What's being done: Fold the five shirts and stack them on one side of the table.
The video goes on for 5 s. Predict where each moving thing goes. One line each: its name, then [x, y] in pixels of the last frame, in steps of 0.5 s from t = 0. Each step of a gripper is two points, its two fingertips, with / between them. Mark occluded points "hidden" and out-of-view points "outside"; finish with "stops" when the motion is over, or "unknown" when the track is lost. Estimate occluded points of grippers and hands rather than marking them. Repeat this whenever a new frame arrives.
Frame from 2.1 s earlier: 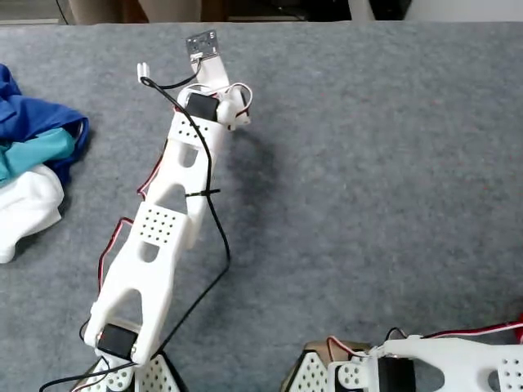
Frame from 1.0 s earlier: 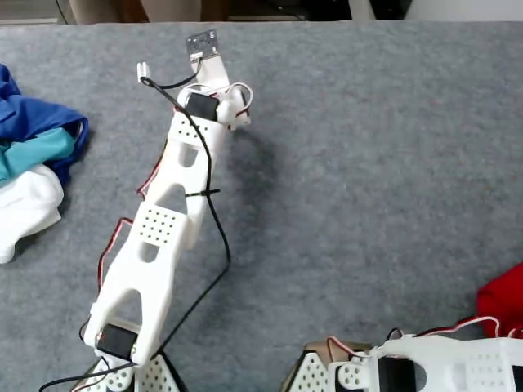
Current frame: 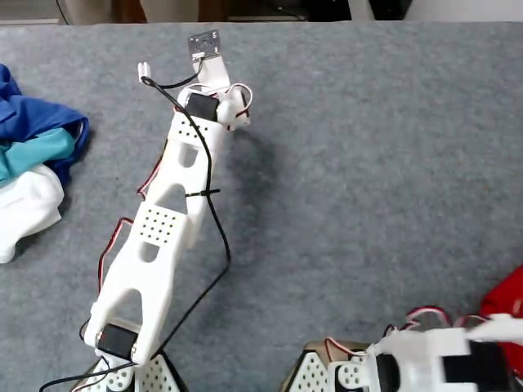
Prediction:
blue printed shirt: [37, 122] [37, 122] [37, 122] [37, 122] [37, 122] [41, 124] [58, 114] [68, 112] [72, 114] [72, 111] [158, 131]
left gripper: [217, 131]/[224, 129] [116, 106]/[125, 103] outside outside outside [3, 102]/[11, 98] [163, 108]/[193, 105] [168, 116]/[199, 111] [90, 122]/[109, 113] [96, 110]/[103, 108] [218, 96]/[230, 98]
right gripper: outside [448, 118]/[456, 122] [381, 99]/[389, 101] [339, 85]/[347, 86] [342, 85]/[350, 86] [369, 83]/[378, 85] [444, 100]/[452, 102] [464, 117]/[472, 120] [451, 130]/[459, 133] stops

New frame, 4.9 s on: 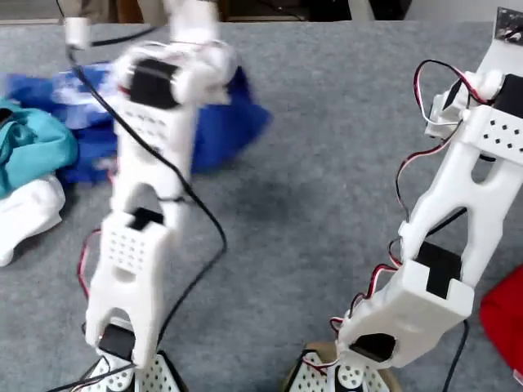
blue printed shirt: [143, 122] [219, 163] [219, 163] [222, 163] [226, 164] [229, 164] [232, 165] [227, 170] [217, 178] [211, 183] [211, 183]
left gripper: [208, 88]/[215, 88] [258, 129]/[293, 137] [125, 156]/[161, 143] [98, 176]/[121, 164] [124, 185]/[137, 183] [137, 191]/[150, 194] [150, 198]/[162, 205] [141, 207]/[154, 216] [118, 218]/[131, 226] [103, 225]/[114, 233] [98, 228]/[109, 235]
right gripper: [448, 127]/[456, 131] [448, 127]/[456, 131] [345, 133]/[361, 131] [293, 159]/[308, 155] [305, 158]/[317, 156] [337, 130]/[350, 130] [370, 103]/[382, 104] [373, 117]/[388, 119] [356, 159]/[375, 163] [346, 184]/[366, 189] [346, 183]/[361, 186]

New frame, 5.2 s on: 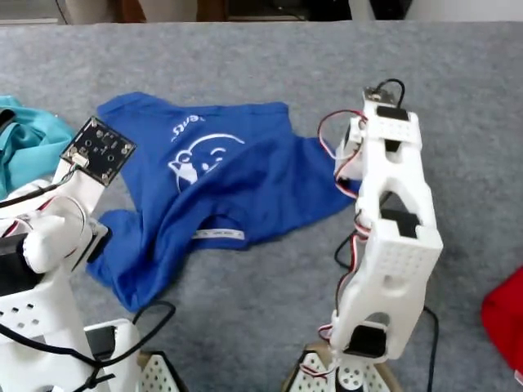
blue printed shirt: [211, 183] [212, 183] [214, 183] [217, 183] [217, 183] [217, 183] [216, 181] [220, 173] [246, 145] [255, 124] [284, 140]
left gripper: [96, 229]/[106, 235] [92, 219]/[106, 229] [170, 122]/[195, 126] [249, 109]/[281, 108] [263, 122]/[293, 116] [267, 132]/[284, 130] [247, 116]/[253, 116] [193, 69]/[199, 66] [118, 27]/[127, 23] [11, 44]/[19, 39] [18, 98]/[26, 94]
right gripper: [346, 183]/[360, 185] [356, 185]/[363, 186] [368, 183]/[374, 185] [373, 181]/[379, 183] [373, 181]/[379, 183] [373, 181]/[379, 183] [373, 174]/[380, 176] [384, 140]/[391, 141] [435, 48]/[444, 48] [474, 4]/[485, 4] outside

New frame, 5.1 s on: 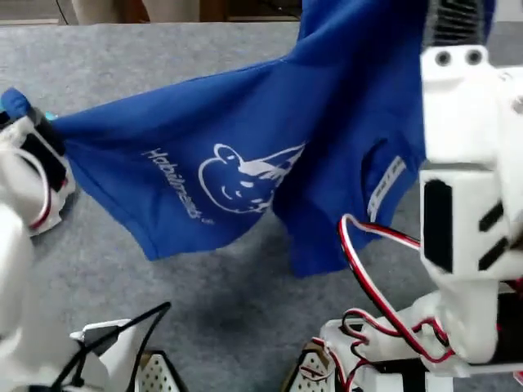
blue printed shirt: [290, 143] [300, 152] [309, 162] [292, 182] [244, 189] [225, 163] [224, 146] [225, 142] [227, 151] [229, 166] [231, 183]
left gripper: [20, 109]/[28, 105] [12, 140]/[18, 134] [5, 170]/[9, 164] [1, 177]/[7, 171] [27, 136]/[36, 131] [69, 90]/[77, 85] [75, 60]/[83, 56] [83, 69]/[91, 65] [86, 98]/[93, 94] [87, 130]/[95, 126] [93, 169]/[101, 167]
right gripper: outside outside outside outside outside [325, 7]/[334, 5] [329, 4]/[338, 2] [332, 6]/[340, 5] [333, 23]/[342, 21] [334, 66]/[342, 64] [336, 122]/[343, 119]

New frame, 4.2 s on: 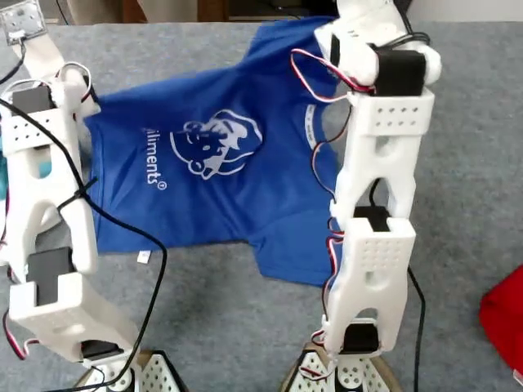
blue printed shirt: [227, 155] [230, 173] [232, 191] [233, 198] stops
left gripper: [83, 106]/[91, 102] [89, 145]/[97, 143] [96, 184]/[104, 183] [99, 202]/[107, 201] [100, 206]/[110, 205] [99, 213]/[122, 212] [98, 220]/[133, 219] [92, 198]/[121, 194] [86, 175]/[108, 169] [82, 157]/[98, 149] [87, 157]/[101, 150]
right gripper: [333, 33]/[342, 31] [335, 89]/[343, 86] [336, 145]/[344, 141] [335, 196]/[343, 192] [332, 237]/[341, 233] [327, 249]/[341, 240] [322, 260]/[342, 248] [317, 214]/[335, 206] [311, 169]/[328, 164] [311, 132]/[325, 131] [324, 132]/[335, 131]

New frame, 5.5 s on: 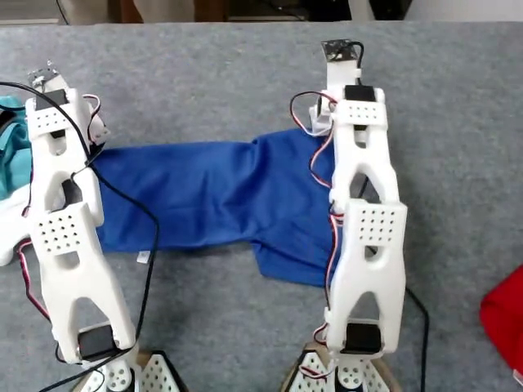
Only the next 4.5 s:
left gripper: [87, 158]/[98, 152] [84, 157]/[94, 152] [87, 157]/[97, 152] [94, 157]/[104, 151] [86, 154]/[98, 148] [77, 144]/[98, 134] [76, 134]/[98, 125] [100, 141]/[125, 137] [114, 152]/[131, 149] [112, 153]/[126, 150]
right gripper: [328, 137]/[337, 136] [320, 126]/[333, 126] [309, 130]/[324, 128] [306, 146]/[318, 143] [320, 141]/[330, 138] [310, 131]/[328, 127] [306, 155]/[323, 148] [299, 212]/[315, 206] [300, 217]/[310, 213] [295, 224]/[303, 221]

